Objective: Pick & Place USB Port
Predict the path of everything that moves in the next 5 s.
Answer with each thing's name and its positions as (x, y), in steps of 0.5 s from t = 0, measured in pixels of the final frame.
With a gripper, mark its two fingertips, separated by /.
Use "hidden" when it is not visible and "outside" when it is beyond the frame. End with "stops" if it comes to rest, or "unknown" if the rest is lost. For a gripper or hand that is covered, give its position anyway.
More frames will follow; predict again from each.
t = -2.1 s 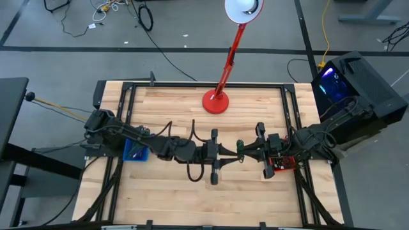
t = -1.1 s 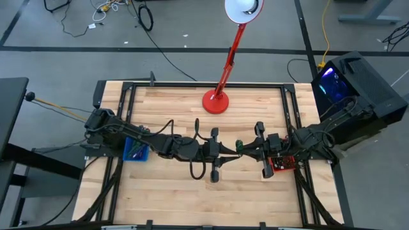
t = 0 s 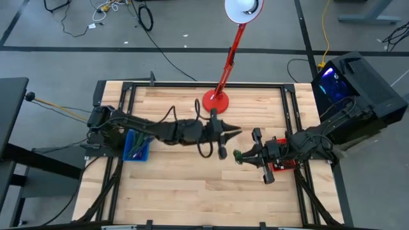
green coiled USB cable: (238, 157) (238, 153) (237, 152) (236, 150) (235, 148) (192, 142) (155, 145) (140, 135) (135, 133) stops
robot's left gripper: (240, 132)/(241, 134) (236, 156)/(236, 160) (238, 151)/(237, 161) (241, 154)/(240, 158) (234, 148)/(234, 148) (188, 143)/(188, 143) (155, 154)/(155, 154) (134, 148)/(134, 148) (128, 143)/(128, 143) (129, 144)/(129, 144) (129, 146)/(129, 146)
robot's right gripper: (237, 159)/(237, 158) (236, 154)/(236, 154) (236, 154)/(236, 153) (236, 155)/(236, 154) (235, 152)/(234, 150) (237, 156)/(237, 152) stops

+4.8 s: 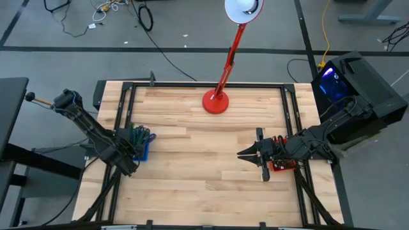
robot's left gripper: (129, 144)/(129, 144) (130, 146)/(130, 146) (130, 147)/(130, 147) (128, 145)/(131, 145) (126, 142)/(133, 143) (148, 132)/(154, 136) (194, 146)/(196, 155) (196, 136)/(197, 143) (190, 134)/(191, 140) (190, 134)/(191, 140) (173, 130)/(173, 136)
robot's right gripper: (238, 158)/(238, 155) (238, 158)/(238, 155) (238, 158)/(238, 155) (238, 158)/(238, 155) (238, 158)/(238, 155) (237, 156)/(237, 153) (211, 171)/(210, 168) (204, 157)/(204, 154) (212, 135)/(212, 133) (214, 136)/(215, 134) (226, 129)/(226, 127)

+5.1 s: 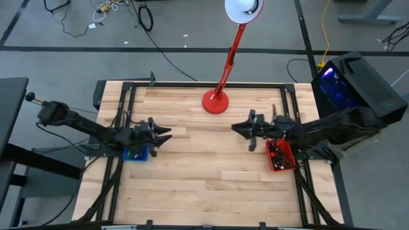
robot's left gripper: (172, 130)/(173, 136) (167, 126)/(167, 132) (151, 115)/(149, 120) (139, 108)/(136, 113) (139, 108)/(136, 113) (139, 108)/(136, 113) (139, 108)/(136, 113) (160, 132)/(159, 138) stops
robot's right gripper: (231, 128)/(231, 126) (249, 131)/(249, 129) (266, 124)/(265, 121) (273, 120)/(272, 118) (269, 108)/(270, 106) (263, 113)/(264, 111) (259, 124)/(259, 122) stops

